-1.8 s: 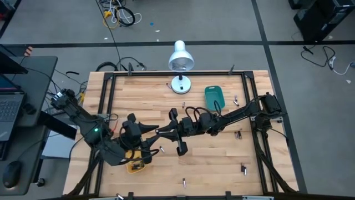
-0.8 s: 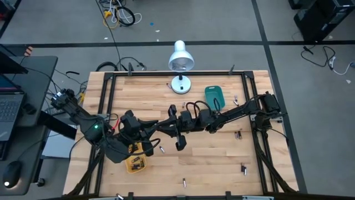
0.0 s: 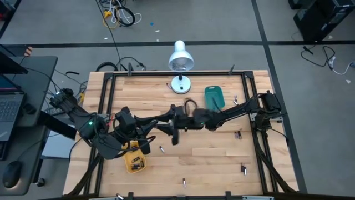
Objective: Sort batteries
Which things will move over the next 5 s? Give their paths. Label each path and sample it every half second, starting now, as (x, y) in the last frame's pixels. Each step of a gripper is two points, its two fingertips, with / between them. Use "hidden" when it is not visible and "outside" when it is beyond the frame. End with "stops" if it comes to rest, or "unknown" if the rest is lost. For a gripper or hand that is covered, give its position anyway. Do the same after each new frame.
black and copper battery: (155, 122) (145, 139) hidden hidden hidden hidden hidden hidden hidden hidden hidden
robot's left gripper: (156, 118)/(158, 120) (147, 137)/(148, 139) (133, 155)/(136, 157) (136, 158)/(139, 161) (147, 149)/(148, 153) (148, 148)/(149, 152) (148, 148)/(149, 152) (147, 147)/(149, 152) (146, 143)/(148, 147) (148, 137)/(150, 142) (163, 135)/(164, 141)
robot's right gripper: (154, 124)/(154, 117) (170, 131)/(173, 125) (174, 137)/(177, 133) (181, 143)/(184, 139) (221, 134)/(224, 130) (240, 133)/(243, 132) (240, 135)/(243, 133) (237, 139)/(240, 137) (237, 140)/(238, 139) (227, 141)/(228, 140) (179, 139)/(179, 138)

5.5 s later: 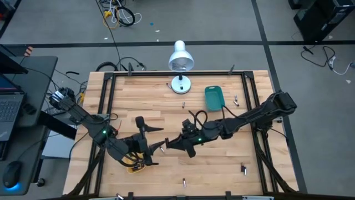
black and copper battery: (167, 143) (166, 140) (165, 136) (165, 134) (164, 133) hidden hidden hidden hidden hidden hidden
robot's left gripper: (164, 129)/(167, 141) (164, 127)/(167, 145) (166, 126)/(168, 144) (167, 128)/(168, 140) (167, 128)/(169, 139) (157, 129)/(159, 140) (139, 146)/(141, 156) (131, 155)/(134, 164) (130, 152)/(135, 162) (130, 151)/(137, 160) (133, 148)/(139, 155)
robot's right gripper: (167, 145)/(167, 144) (165, 136)/(165, 136) (165, 137)/(165, 136) (165, 137)/(165, 136) (165, 136)/(165, 135) (165, 133)/(165, 132) (170, 139)/(172, 138) (172, 141)/(174, 139) (171, 136)/(173, 134) (181, 125)/(184, 123) (209, 107)/(213, 106)

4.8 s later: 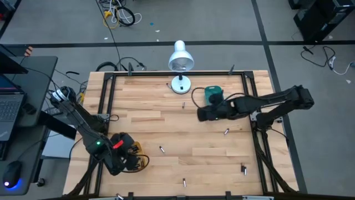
silver battery: (245, 171) (245, 171) (245, 171) (245, 171) (245, 171) (245, 171) hidden hidden hidden hidden (254, 172)
robot's left gripper: (132, 148)/(138, 156) (135, 148)/(140, 155) (141, 147)/(143, 150) (163, 153)/(163, 153) (164, 150)/(164, 150) (165, 147)/(165, 148) (153, 138)/(153, 139) (156, 144)/(156, 144) stops
robot's right gripper: (203, 109)/(207, 108) (202, 119)/(205, 118) (203, 138)/(204, 137) (189, 144)/(189, 144) (213, 145)/(213, 145) (232, 161)/(232, 161) (243, 173)/(249, 169) (243, 180)/(249, 176) (243, 182)/(249, 179) (238, 167)/(245, 164) (239, 166)/(242, 164)

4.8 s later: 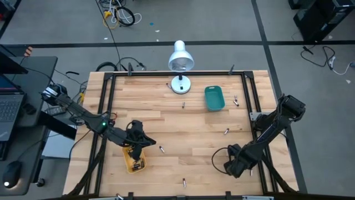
black and copper battery: hidden hidden hidden hidden hidden (180, 122) (175, 116) (170, 114) (169, 118) (168, 120) (168, 122)
silver battery: (251, 172) (258, 173) stops
robot's left gripper: (156, 143)/(156, 143) (156, 143)/(156, 143) (159, 140)/(159, 140) (161, 131)/(161, 131) (162, 123)/(162, 123) (164, 114)/(164, 114) (164, 108)/(166, 116) (165, 108)/(168, 119) (170, 113)/(172, 126) (173, 111)/(175, 124) (173, 117)/(174, 131)
robot's right gripper: (238, 167)/(243, 164) (240, 165)/(241, 164) (228, 159)/(229, 158) (209, 154)/(209, 154) (195, 142)/(196, 142) (182, 127)/(182, 126) (174, 113)/(174, 113) (169, 115)/(169, 114) (169, 117)/(169, 117) stops

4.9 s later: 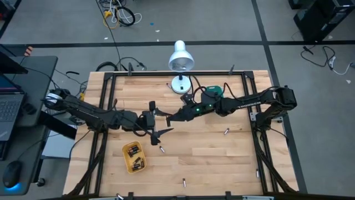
black and copper battery: (168, 122) (168, 122) (168, 122) (168, 121) (166, 117) (156, 115) (138, 126) hidden hidden (136, 157) (136, 157)
robot's left gripper: (173, 116)/(174, 130) (173, 114)/(174, 128) (173, 115)/(174, 129) (173, 116)/(174, 127) (170, 110)/(173, 120) (163, 109)/(167, 119) (138, 124)/(142, 133) (138, 145)/(141, 153) (130, 153)/(134, 161) (122, 172)/(122, 180) (106, 190)/(106, 197)
robot's right gripper: (167, 117)/(167, 117) (167, 119)/(167, 119) (167, 119)/(167, 119) (168, 121)/(168, 121) (170, 119)/(170, 120) (175, 117)/(175, 117) (178, 125)/(178, 125) (180, 138)/(180, 137) (182, 147)/(182, 146) (182, 148)/(182, 147) (183, 146)/(183, 144)

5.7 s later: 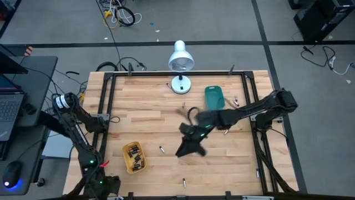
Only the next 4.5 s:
robot's left gripper: outside (118, 197)/outside (122, 191)/(116, 199) (125, 184)/(121, 192) (125, 184)/(122, 189) (127, 185)/(122, 193) (130, 188)/(125, 194) (130, 189)/(125, 195) (127, 187)/(123, 192) (124, 186)/(123, 188)

